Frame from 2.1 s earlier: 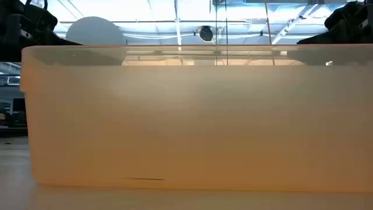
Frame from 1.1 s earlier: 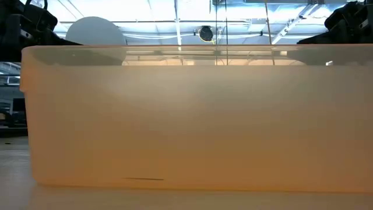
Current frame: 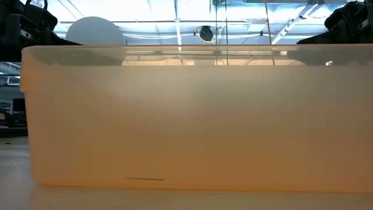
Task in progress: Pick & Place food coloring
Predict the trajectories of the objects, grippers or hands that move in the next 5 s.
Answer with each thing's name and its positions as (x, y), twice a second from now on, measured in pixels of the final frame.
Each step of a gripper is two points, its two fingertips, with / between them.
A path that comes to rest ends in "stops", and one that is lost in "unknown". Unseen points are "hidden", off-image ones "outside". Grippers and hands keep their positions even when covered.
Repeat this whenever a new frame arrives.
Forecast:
right gripper: (287, 55)/(297, 43) (289, 54)/(300, 40) (287, 58)/(295, 45) (278, 66)/(282, 59) (254, 79)/(261, 77) (241, 102)/(252, 102) (233, 117)/(245, 117) (236, 119)/(242, 119) (238, 110)/(243, 110) (240, 96)/(245, 96) (248, 44)/(254, 46)

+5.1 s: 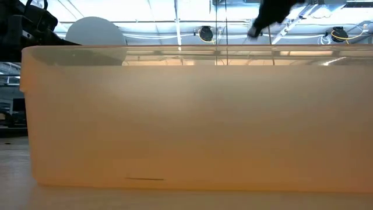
small food coloring bottle: (254, 33) hidden (302, 47) hidden hidden hidden hidden hidden hidden hidden hidden
right gripper: (249, 34)/(256, 36) outside (298, 69)/(310, 70) (293, 121)/(305, 122) (286, 136)/(309, 138) (278, 133)/(312, 134) (251, 84)/(272, 86) (216, 51)/(222, 53) (209, 82)/(219, 84) (209, 120)/(225, 121) (211, 120)/(225, 121)

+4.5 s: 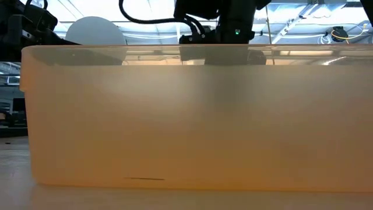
translucent orange plastic bin: (201, 118) (201, 118) (200, 117) (200, 117) (200, 117) (200, 117) (199, 117) (196, 116) (194, 115) (193, 114) (191, 114)
right gripper: (209, 120)/(225, 121) (211, 120)/(225, 121) (213, 120)/(224, 121) (216, 120)/(224, 121) (216, 107)/(226, 108) (217, 112)/(230, 113) (218, 121)/(232, 122) (218, 124)/(232, 125) (218, 128)/(232, 129) (219, 129)/(232, 131) (220, 131)/(229, 132)

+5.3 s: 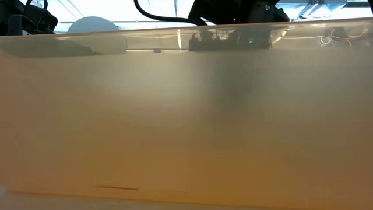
right gripper: (220, 131)/(227, 132) (218, 112)/(226, 113) (217, 64)/(225, 66) (247, 69)/(256, 71) (287, 100)/(302, 102) (277, 91)/(292, 93) (239, 58)/(248, 60) (177, 65)/(187, 67) (155, 81)/(167, 83) (160, 103)/(174, 104) (164, 125)/(181, 126)

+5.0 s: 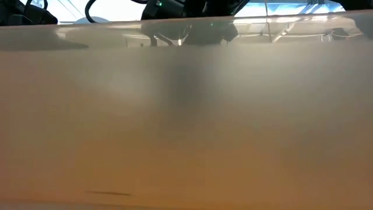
right gripper: (164, 125)/(181, 126) (163, 128)/(175, 129) (161, 128)/(169, 129) (160, 98)/(168, 99) (172, 43)/(180, 45) (233, 55)/(242, 57) (289, 70)/(300, 72) (316, 94)/(330, 97) (317, 91)/(337, 93) (285, 49)/(302, 51) (255, 58)/(269, 60)

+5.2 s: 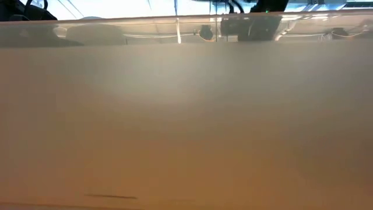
right gripper: (242, 76)/(255, 77) (232, 112)/(245, 113) (231, 117)/(241, 118) (230, 121)/(237, 122) (238, 70)/(245, 71) (248, 50)/(258, 51) (251, 88)/(269, 89) (255, 126)/(281, 128) (230, 79)/(245, 81) (219, 81)/(232, 82) (213, 100)/(227, 101)

